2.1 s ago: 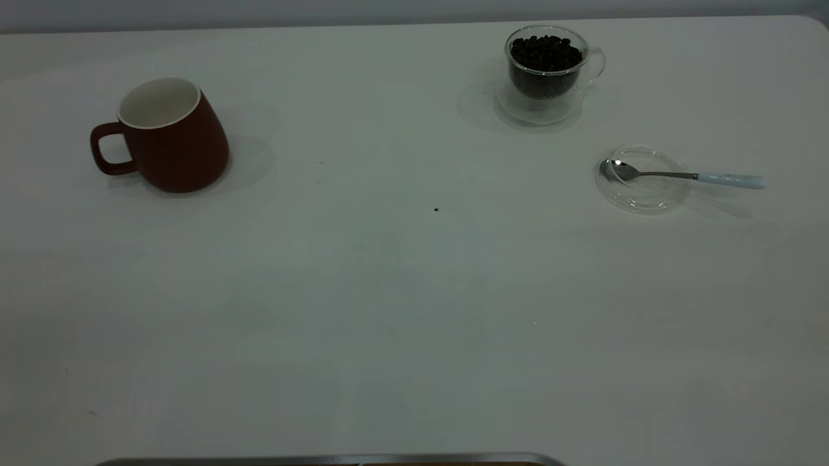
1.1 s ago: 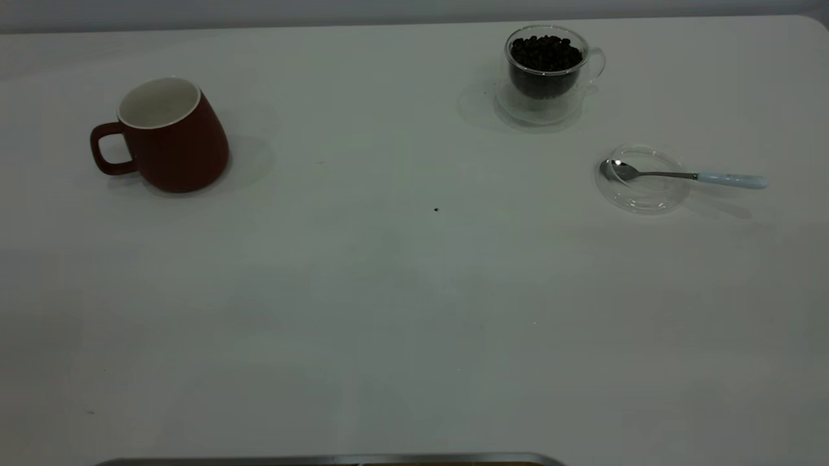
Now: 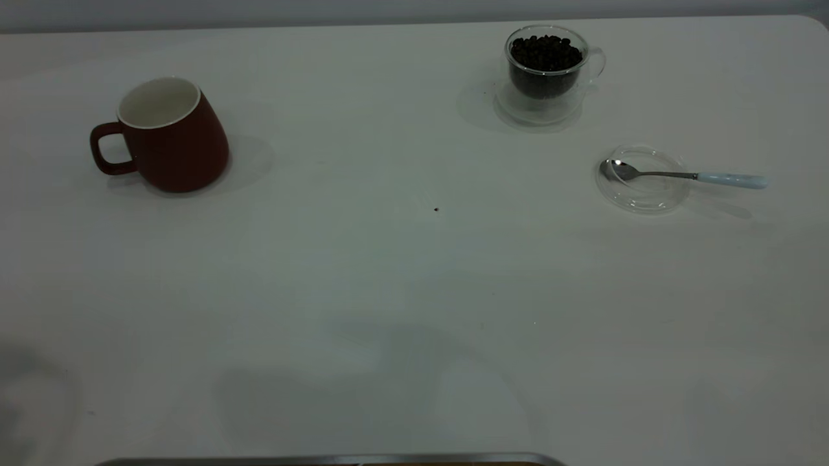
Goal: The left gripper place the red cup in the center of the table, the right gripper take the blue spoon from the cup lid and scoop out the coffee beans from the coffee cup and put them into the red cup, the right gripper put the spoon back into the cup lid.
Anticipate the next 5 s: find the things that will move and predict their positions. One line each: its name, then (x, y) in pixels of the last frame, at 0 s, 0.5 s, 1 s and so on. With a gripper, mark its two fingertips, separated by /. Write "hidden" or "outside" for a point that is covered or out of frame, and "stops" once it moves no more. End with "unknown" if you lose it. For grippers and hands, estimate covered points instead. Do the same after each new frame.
red cup: (168, 135) (168, 135) (168, 135) (168, 135) (170, 134) (215, 124) (303, 126) (364, 124) (380, 122) stops
robot's left gripper: outside outside outside outside/(4, 157) (90, 124)/(98, 161) (150, 102)/(154, 140) (258, 106)/(254, 148) (331, 80)/(334, 124) (257, 2)/(269, 45) outside outside

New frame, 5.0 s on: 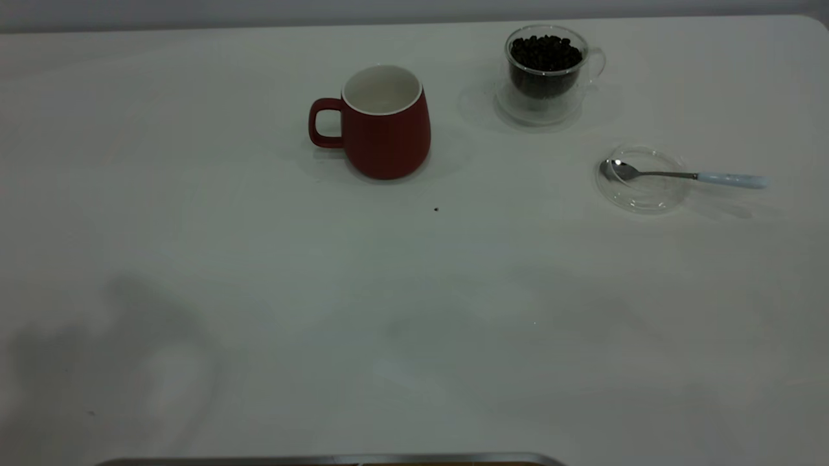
robot's right gripper: outside outside outside outside outside outside outside outside (811, 11)/outside (812, 103)/outside (788, 176)/(809, 228)

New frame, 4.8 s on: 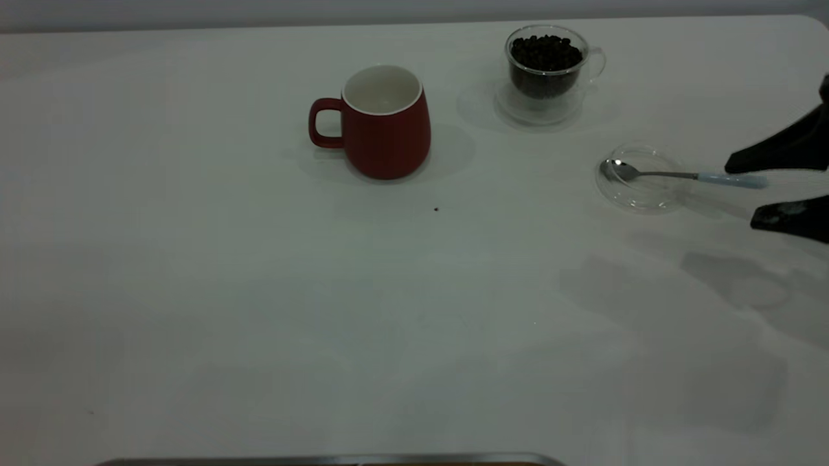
blue-handled spoon: (685, 176) (685, 176) (685, 176) (685, 176) (685, 176) (685, 176) (685, 174) (684, 168) (691, 157) (715, 136) (675, 67)
robot's right gripper: (791, 167)/(817, 220) (782, 179)/(800, 227) (785, 168)/(803, 213) (786, 171)/(805, 215) (788, 164)/(807, 207) (773, 166)/(789, 205) (773, 175)/(783, 201) (773, 174)/(777, 186) (781, 162)/(784, 170) (823, 131)/(828, 139) (811, 51)/(816, 59)

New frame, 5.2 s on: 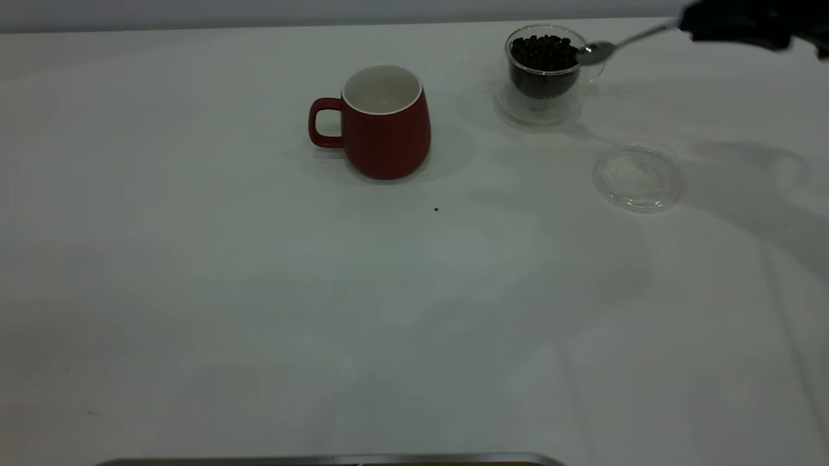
blue-handled spoon: (652, 31) (595, 9) (597, 22) (586, 47) (596, 49) (600, 39) (605, 29) (604, 17) (571, 1) (493, 25) (447, 47)
spoonful of coffee beans: (545, 54) (545, 54) (545, 54) (543, 56) (542, 53) (540, 48) (540, 41) (539, 26) (505, 8) (423, 36) (381, 63)
robot's right gripper: (762, 14)/(769, 20) outside (689, 2)/(698, 5) (674, 29)/(682, 33) (689, 34)/(694, 41) (693, 27)/(697, 35) (707, 18)/(710, 26) (707, 7)/(709, 15) outside outside/(598, 8) (540, 36)/(544, 44)

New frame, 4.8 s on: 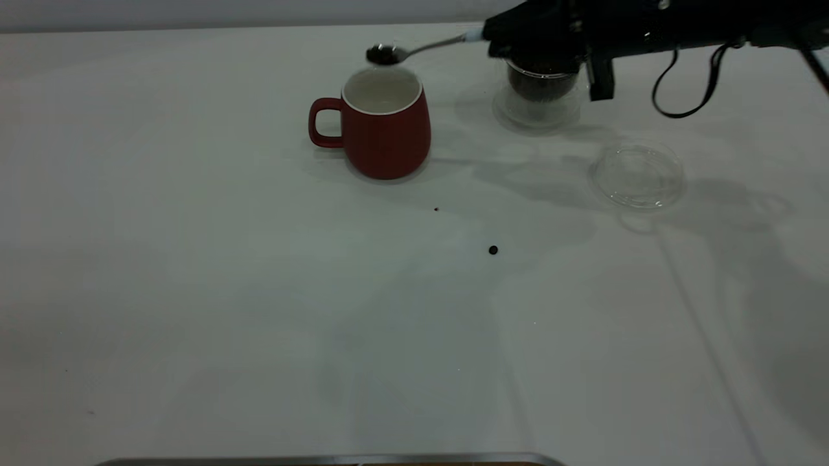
blue-handled spoon: (451, 41) (443, 53) (440, 45) (465, 31) (489, 17) (538, 25) (618, 62) (699, 99) (703, 124) (698, 147) (691, 157)
spoonful of coffee beans: (381, 54) (381, 72) (377, 85) hidden hidden hidden hidden hidden hidden hidden hidden
robot's right gripper: (556, 15)/(558, 25) (540, 24)/(544, 31) (539, 20)/(544, 23) (539, 21)/(544, 23) outside outside/(684, 1) (763, 47)/(768, 57) (816, 89)/(820, 98) (816, 129)/(821, 138) (808, 143)/(814, 151) (781, 149)/(786, 157)

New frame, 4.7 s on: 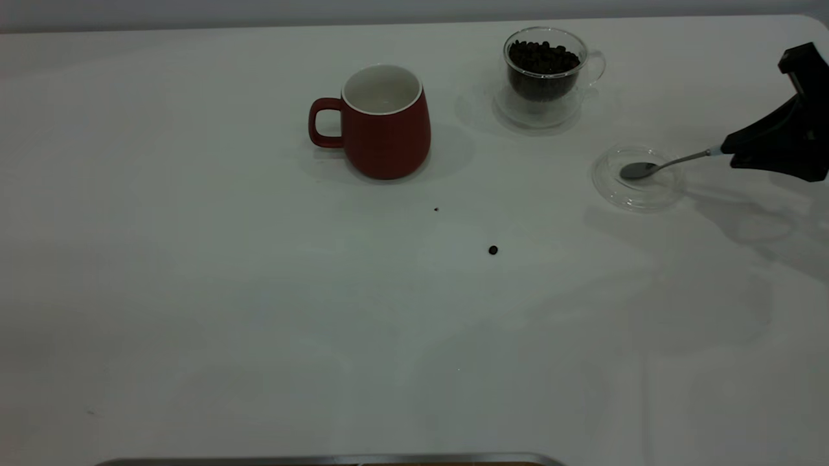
blue-handled spoon: (696, 155) (688, 157) (680, 159) (679, 167) (679, 170) (678, 176) stops
robot's right gripper: (794, 148)/(799, 157) (777, 153)/(782, 161) (772, 159)/(778, 170) (769, 162)/(783, 184) (765, 154)/(787, 191) (767, 178)/(792, 217) (804, 175)/outside outside outside outside outside

